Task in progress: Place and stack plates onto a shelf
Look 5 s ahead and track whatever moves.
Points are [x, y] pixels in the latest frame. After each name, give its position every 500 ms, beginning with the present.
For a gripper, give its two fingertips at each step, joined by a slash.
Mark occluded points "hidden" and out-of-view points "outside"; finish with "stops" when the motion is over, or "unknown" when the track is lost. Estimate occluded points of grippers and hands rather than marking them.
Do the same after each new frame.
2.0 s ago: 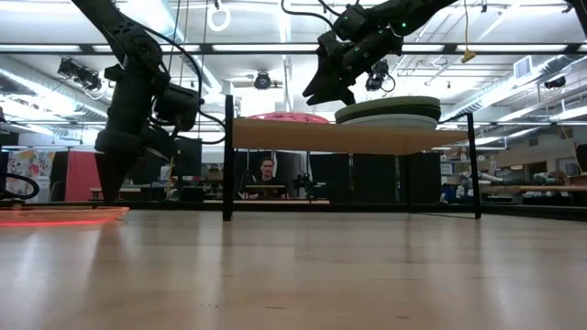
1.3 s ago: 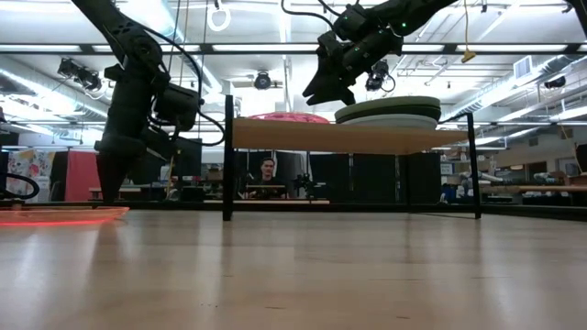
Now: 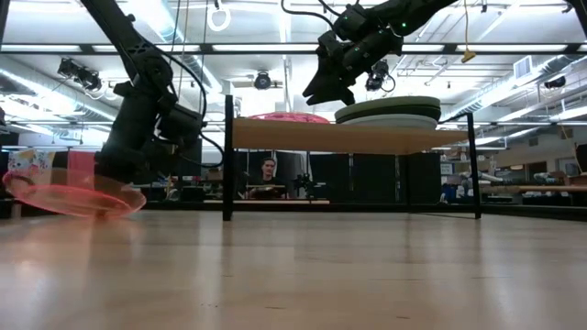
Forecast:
translucent orange plate: [74, 192] [83, 189] [92, 186] [91, 185] [91, 185] [109, 159] [139, 118] [170, 77] [211, 64] [259, 70] [297, 79]
robot's left gripper: [100, 221]/[101, 221] [98, 221]/[99, 221] [98, 221]/[98, 221] [101, 203]/[101, 203] [99, 175]/[99, 175] [120, 140]/[120, 140] [140, 108]/[140, 108] [145, 81]/[145, 81] [202, 74]/[202, 74] [254, 65]/[254, 65] [265, 96]/[265, 96]
robot's right gripper: [305, 94]/[308, 102] [305, 94]/[308, 102] [305, 94]/[308, 102] [308, 96]/[312, 104] [318, 91]/[322, 99] [333, 76]/[336, 83] [339, 80]/[342, 87] [339, 80]/[342, 87] [343, 66]/[345, 74] [356, 32]/[356, 42] [380, 13]/[377, 25]

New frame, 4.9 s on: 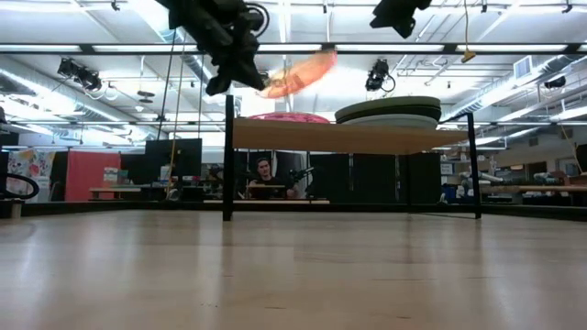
translucent orange plate: [298, 75] [294, 92] [290, 115] stops
robot's left gripper: [264, 91]/[265, 91] [258, 107]/[258, 107] [254, 112]/[257, 109] [260, 109]/[267, 103] [311, 60]/[313, 55] [266, 34]/[267, 31] [199, 61]/[198, 58] [174, 84]/[173, 81] [171, 101]/[170, 98] stops
robot's right gripper: [372, 14]/[370, 26] [405, 10]/[401, 22] [417, 5]/[413, 18] [417, 5]/[412, 18] [387, 2]/[385, 14] outside/[413, 3] [452, 8]/[446, 22] [473, 11]/[466, 25] [469, 32]/[461, 45] [460, 46]/[453, 58] [453, 73]/[446, 84]

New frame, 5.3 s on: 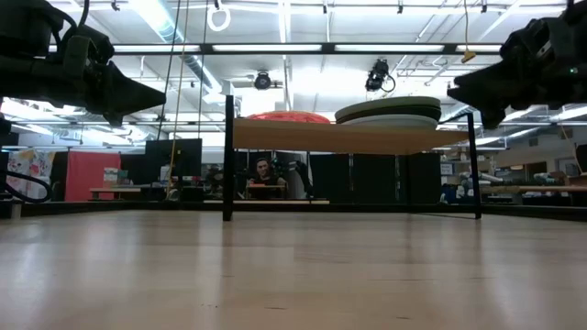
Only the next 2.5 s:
robot's left gripper: [171, 106]/[170, 103] [170, 113]/[169, 111] [169, 114]/[169, 112] [169, 114]/[169, 112] [167, 79]/[166, 76] [167, 81]/[166, 78]

